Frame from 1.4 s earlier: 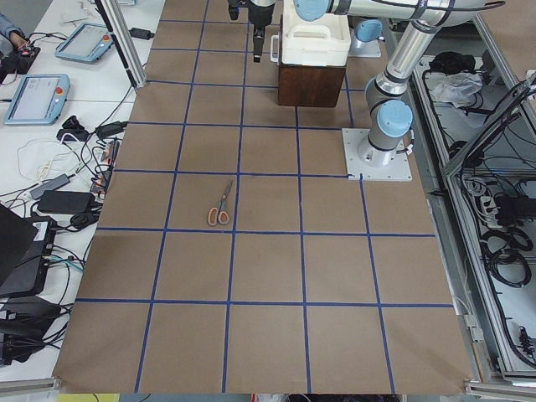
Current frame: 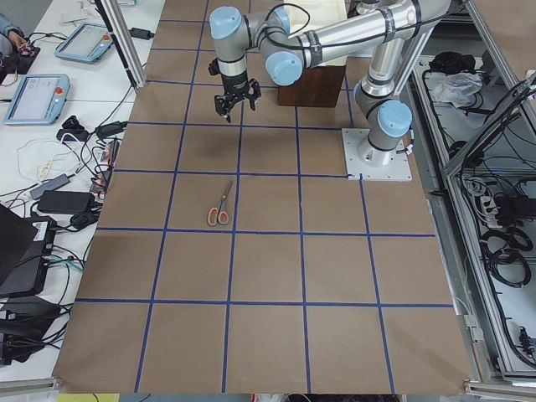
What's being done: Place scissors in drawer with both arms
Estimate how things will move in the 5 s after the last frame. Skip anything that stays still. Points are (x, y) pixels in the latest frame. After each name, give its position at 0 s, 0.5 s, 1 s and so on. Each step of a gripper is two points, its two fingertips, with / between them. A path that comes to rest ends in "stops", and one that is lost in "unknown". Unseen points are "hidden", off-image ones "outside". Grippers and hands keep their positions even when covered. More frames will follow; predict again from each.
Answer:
robot's left gripper: (230, 122)/(252, 111) (210, 160)/(235, 158) (195, 181)/(216, 188) (198, 192)/(218, 200) (204, 195)/(225, 200) (207, 200)/(229, 203) (211, 202)/(232, 205) (213, 202)/(232, 205) (212, 204)/(228, 207) (216, 207)/(224, 208) (216, 207)/(224, 208)
robot's right gripper: outside (238, 20)/(257, 14) (243, 38)/(262, 32) (247, 48)/(266, 42) (251, 53)/(270, 47) (254, 53)/(272, 46) (257, 54)/(274, 47) (258, 55)/(275, 48) (258, 57)/(275, 50) stops

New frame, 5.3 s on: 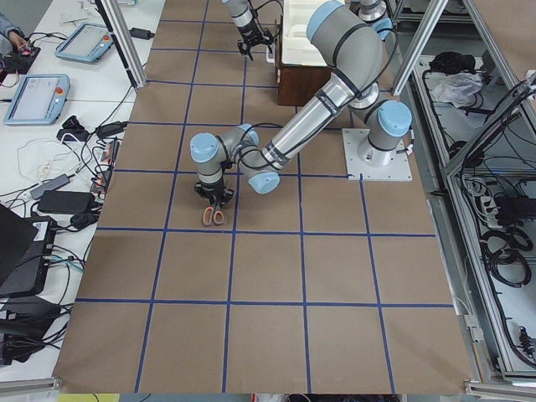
orange-handled scissors: (214, 207) (213, 192) (212, 177) (214, 161) (219, 144) (224, 127) (229, 115) (232, 107) (235, 100) (240, 90) (248, 77)
wooden drawer with white handle: (296, 54) (290, 54) (284, 54) (278, 54) (272, 54) (265, 54) (260, 54) stops
robot's left gripper: (214, 203)/(222, 205) (209, 189)/(217, 191) (209, 171)/(217, 173) (210, 165)/(218, 166) (211, 149)/(220, 150) (221, 126)/(229, 127) (227, 113)/(235, 112) (229, 109)/(237, 109) (232, 101)/(241, 101) (234, 97)/(242, 96) (240, 85)/(248, 84)
robot's right gripper: (255, 61)/(273, 54) (248, 60)/(265, 54) (243, 59)/(261, 53) (236, 58)/(254, 53) (230, 57)/(248, 52) (224, 56)/(243, 51) (221, 56)/(239, 51) (218, 57)/(236, 52) (217, 56)/(235, 51) (219, 41)/(238, 36) (220, 18)/(237, 10)

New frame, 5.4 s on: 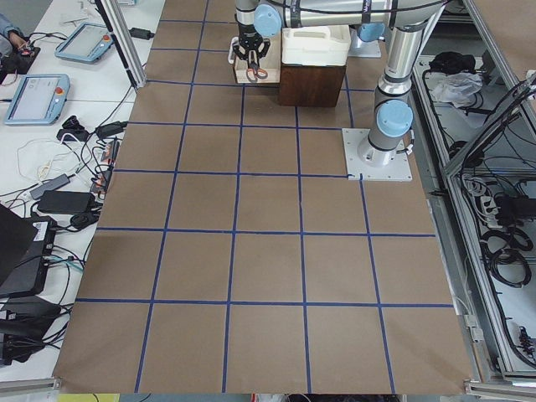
orange-handled scissors: (255, 65) (259, 57) (263, 49) (265, 49) (266, 50) (267, 53) stops
robot's left gripper: (249, 69)/(257, 68) (257, 57)/(265, 56) (258, 50)/(266, 49) (260, 50)/(268, 49) (263, 52)/(270, 52) stops
robot's right gripper: (225, 0)/outside outside outside outside outside outside outside outside outside stops

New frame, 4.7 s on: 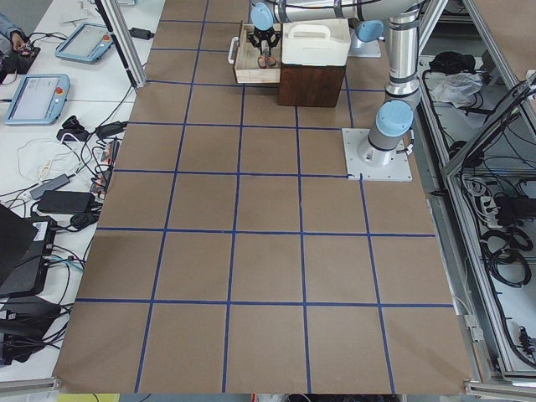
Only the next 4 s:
robot's left gripper: (262, 55)/(270, 55) (262, 57)/(272, 56) (260, 54)/(272, 54) (249, 43)/(263, 42) (238, 51)/(253, 46) (239, 52)/(252, 38) (255, 60)/(258, 42) (261, 60)/(261, 42) (262, 61)/(262, 43)

